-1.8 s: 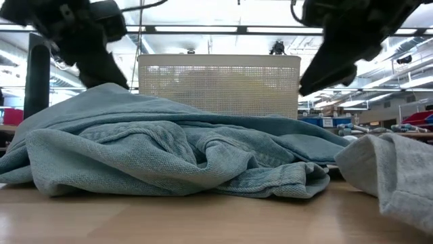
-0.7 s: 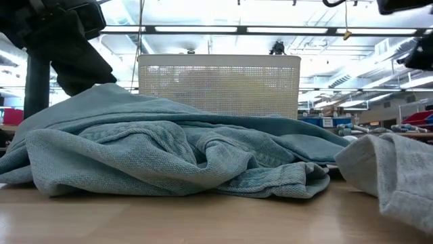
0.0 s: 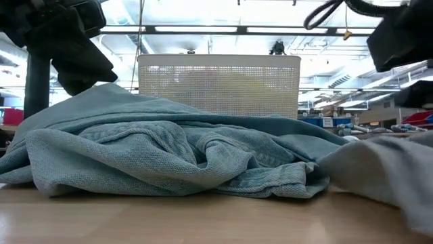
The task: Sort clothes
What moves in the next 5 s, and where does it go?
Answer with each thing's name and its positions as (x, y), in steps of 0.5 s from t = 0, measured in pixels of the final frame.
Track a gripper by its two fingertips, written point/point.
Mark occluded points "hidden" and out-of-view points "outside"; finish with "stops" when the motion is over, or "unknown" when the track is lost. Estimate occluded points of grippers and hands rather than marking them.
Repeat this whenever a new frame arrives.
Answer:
grey garment: (396, 175) (406, 110) (328, 84) (249, 59) hidden hidden hidden hidden hidden hidden hidden
robot's left gripper: (114, 78)/(110, 68) (115, 76)/(108, 69) (116, 75)/(108, 71) (126, 68)/(120, 64) (127, 69)/(121, 65) (127, 69)/(121, 65) (127, 69)/(121, 65) (127, 69)/(121, 64) (127, 69)/(121, 64) (125, 68)/(119, 64) (123, 68)/(116, 62)
robot's right gripper: outside (380, 43)/(380, 43) (286, 3)/(286, 3) outside (229, 55)/(229, 55) (215, 118)/(222, 120) (221, 71)/(228, 77) (235, 25)/(241, 33) outside/(240, 2) outside/(230, 13) (198, 53)/(201, 64)

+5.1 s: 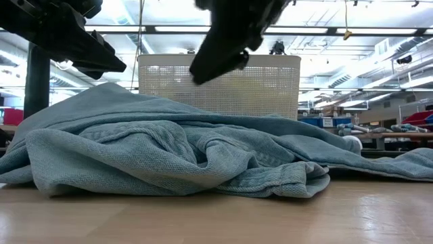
light blue jeans: (179, 149) (175, 152) (204, 138) (220, 113) (229, 96) (243, 102) (252, 112) (256, 120) stops
robot's right gripper: (190, 69)/(194, 78) (167, 151)/(174, 152) (193, 139)/(194, 140) (252, 14)/(252, 14) outside outside outside (206, 86)/(207, 87) (198, 109)/(206, 113) (217, 50)/(226, 58) (261, 19)/(269, 26)

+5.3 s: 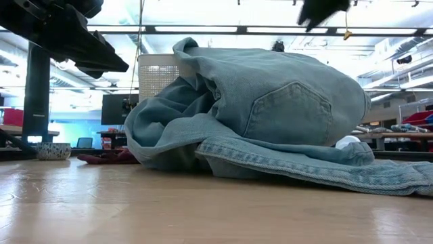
light blue jeans: (256, 119) (256, 119) (245, 121) (246, 111) (244, 102) (233, 94) (233, 105) (232, 114) (226, 112) stops
robot's left gripper: (125, 67)/(119, 62) (126, 66)/(120, 60) (127, 63)/(121, 57) (127, 63)/(121, 57) (127, 63)/(121, 57) (128, 63)/(122, 58) (142, 56)/(140, 55) (146, 57)/(145, 57) stops
robot's right gripper: (300, 23)/(307, 30) (348, 56)/(352, 69) (316, 86)/(317, 100) (267, 41)/(268, 42) outside outside (206, 67)/(207, 67) (205, 120)/(206, 121) (190, 89)/(191, 90) stops

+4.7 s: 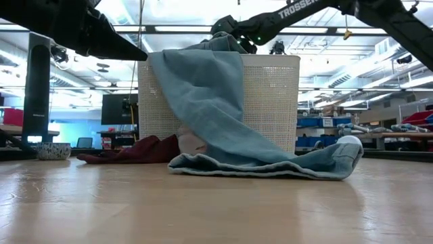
robot's right gripper: (188, 85)/(189, 86) (193, 92)/(195, 93) (206, 67)/(211, 73) (240, 27)/(243, 35) (288, 23)/(289, 30) (282, 105)/(285, 109) (245, 150)/(249, 151) (228, 118)/(228, 118) (240, 106)/(241, 107) (249, 134)/(255, 138) (250, 141)/(255, 144)

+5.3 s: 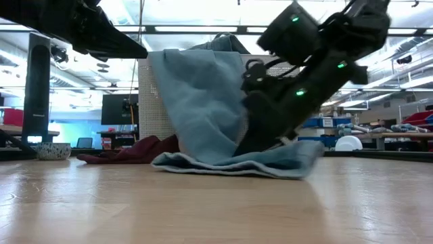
light blue jeans: (214, 111) (208, 106) (209, 56) (210, 70) (213, 85) stops
robot's right gripper: (231, 160)/(238, 160) (207, 96)/(208, 96) outside (216, 28)/(216, 28) (219, 119)/(219, 119) (223, 93)/(226, 94) (247, 49)/(254, 55) (276, 15)/(280, 23) (249, 71)/(253, 76) (220, 139)/(225, 134) (212, 135)/(217, 130)

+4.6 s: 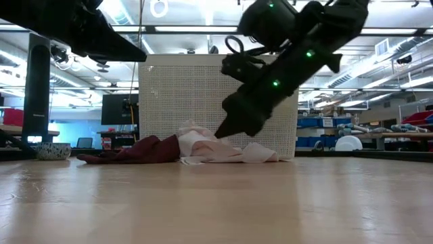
pale pink cloth: (225, 147) (225, 147) (225, 147) (225, 147) (235, 109) (249, 62) (244, 20) hidden hidden hidden hidden
robot's left gripper: (145, 58)/(143, 55) (148, 50)/(147, 46) (151, 37)/(148, 29) (151, 36)/(148, 28) (151, 36)/(148, 29) (153, 34)/(150, 27) (154, 26)/(152, 18) (154, 32)/(152, 26) (153, 36)/(151, 30) (154, 33)/(151, 27) (138, 73)/(135, 68)
robot's right gripper: (214, 134)/(220, 129) (212, 135)/(217, 130) (218, 142)/(223, 138) (222, 162)/(226, 157) (228, 110)/(228, 110) outside outside (234, 67)/(235, 68) (227, 103)/(235, 109) (247, 38)/(253, 46) (307, 3)/(310, 14)

